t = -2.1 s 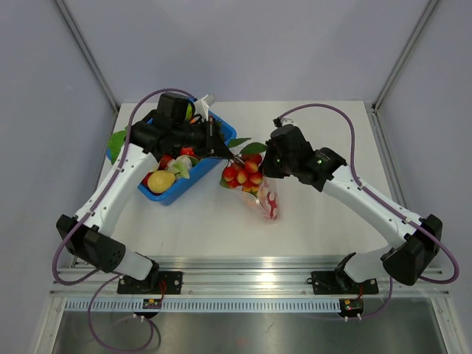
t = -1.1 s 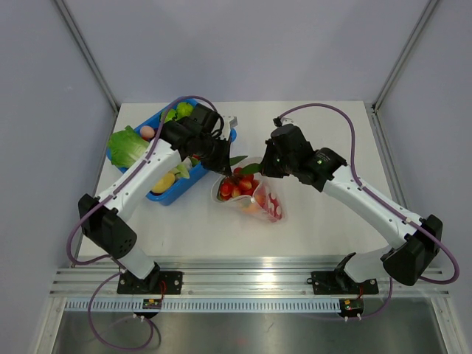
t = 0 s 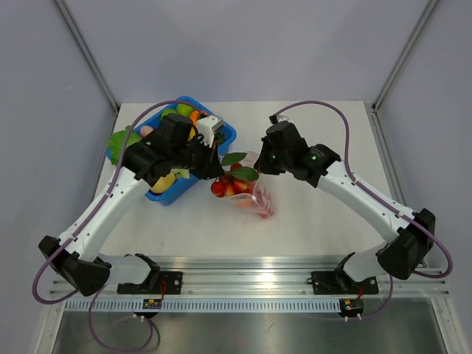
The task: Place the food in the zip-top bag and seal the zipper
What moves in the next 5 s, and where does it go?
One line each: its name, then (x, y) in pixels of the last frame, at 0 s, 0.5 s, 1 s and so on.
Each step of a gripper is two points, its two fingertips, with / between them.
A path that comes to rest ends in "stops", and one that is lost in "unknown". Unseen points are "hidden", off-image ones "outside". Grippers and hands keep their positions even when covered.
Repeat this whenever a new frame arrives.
red lychee bunch with green leaves: (233, 181) (236, 185) (235, 182) (239, 183) (252, 184) (256, 184) (237, 191) (238, 188) (240, 188) (249, 183) (252, 174)
clear zip-top bag with red polka-dot print: (249, 187) (248, 189) (250, 188) (255, 188) (257, 187) (260, 187) (238, 197) (242, 194) (245, 192) (251, 185) (253, 175)
orange toy fruit: (246, 200) (251, 199) (254, 194) (258, 193) (260, 195) (258, 194) (233, 207) (242, 203) (247, 202) (251, 200) (249, 196)
robot's left gripper: (224, 173)/(224, 173) (229, 181)/(229, 181) (227, 173)/(228, 173) (237, 177)/(238, 177) (250, 170)/(250, 170) (249, 168)/(250, 168) (228, 168)/(250, 174) (220, 160)/(238, 167) (213, 184)/(224, 186) (232, 187)/(232, 187) (239, 166)/(239, 166)
robot's right gripper: (256, 166)/(256, 166) (256, 166)/(256, 166) (257, 165)/(257, 165) (254, 167)/(254, 167) (253, 167)/(253, 167) (246, 166)/(246, 166) (249, 172)/(249, 172) (250, 170)/(250, 170) (249, 171)/(249, 171) (257, 169)/(257, 169) (273, 165)/(285, 163)

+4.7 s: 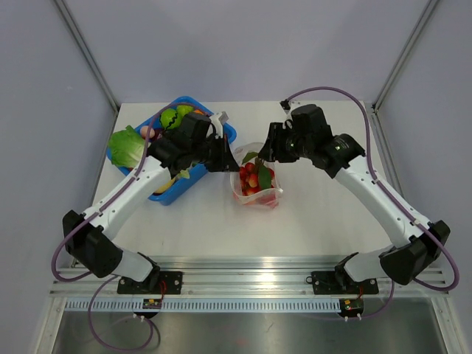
red lychee bunch with green leaves: (255, 178) (249, 171) (249, 171) (248, 171) (248, 172) (249, 174) (250, 181) (250, 188) (250, 189) (251, 189) (254, 190)
clear zip-top bag with red polka-dot print: (256, 178) (251, 172) (251, 172) (251, 173) (252, 174) (253, 176) (254, 182) (255, 191) (254, 192) (256, 192) (259, 192)
orange toy fruit: (253, 198) (245, 194) (244, 194) (243, 196) (243, 197) (245, 199) (246, 202) (246, 205) (246, 206) (248, 207) (254, 209)
robot's left gripper: (239, 169)/(239, 169) (237, 164)/(237, 164) (236, 166)/(236, 166) (236, 166)/(236, 166) (236, 168)/(237, 168) (223, 150)/(236, 155) (254, 153)/(258, 173) (265, 160)/(264, 177) (269, 170)/(267, 183) (269, 175)/(269, 180) (272, 175)/(272, 175)
robot's right gripper: (259, 155)/(269, 155) (280, 179)/(292, 174) (271, 175)/(281, 168) (264, 169)/(270, 164) (264, 163)/(264, 163) (267, 166)/(267, 166) (266, 172)/(266, 172) (267, 175)/(267, 175) (268, 177)/(268, 177) (267, 178)/(267, 178) (274, 175)/(274, 175)

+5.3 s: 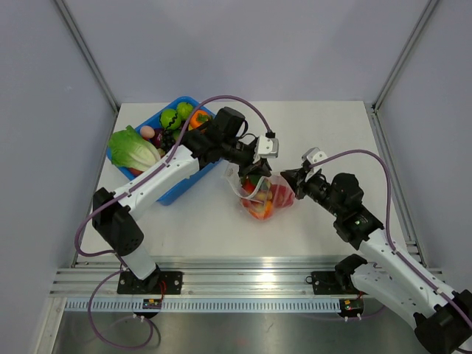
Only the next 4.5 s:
red lychee bunch with green leaves: (257, 191) (263, 192) (265, 189) (264, 187) (264, 186) (265, 180) (282, 150) (288, 150) stops
clear zip-top bag with red polka-dot print: (260, 192) (268, 190) (271, 187) (271, 187) (271, 185) (273, 181) (289, 151) stops
orange toy fruit: (262, 210) (271, 207) (274, 203) (274, 202) (275, 200) (275, 198) (289, 167) (295, 159) stops
robot's left gripper: (271, 173)/(271, 174) (267, 171)/(267, 171) (252, 175)/(252, 175) (238, 178)/(238, 178) (227, 180)/(227, 180) (228, 175)/(228, 176) (260, 127)/(260, 127) (245, 120)/(260, 139) (200, 133)/(226, 141) (171, 164)/(198, 167)
robot's right gripper: (282, 171)/(282, 171) (296, 164)/(296, 164) (306, 162)/(306, 162) (309, 162)/(309, 162) (311, 161)/(311, 161) (312, 161)/(312, 161) (329, 129)/(329, 129) (329, 143)/(359, 147) (323, 153)/(350, 163) (327, 176)/(353, 188)

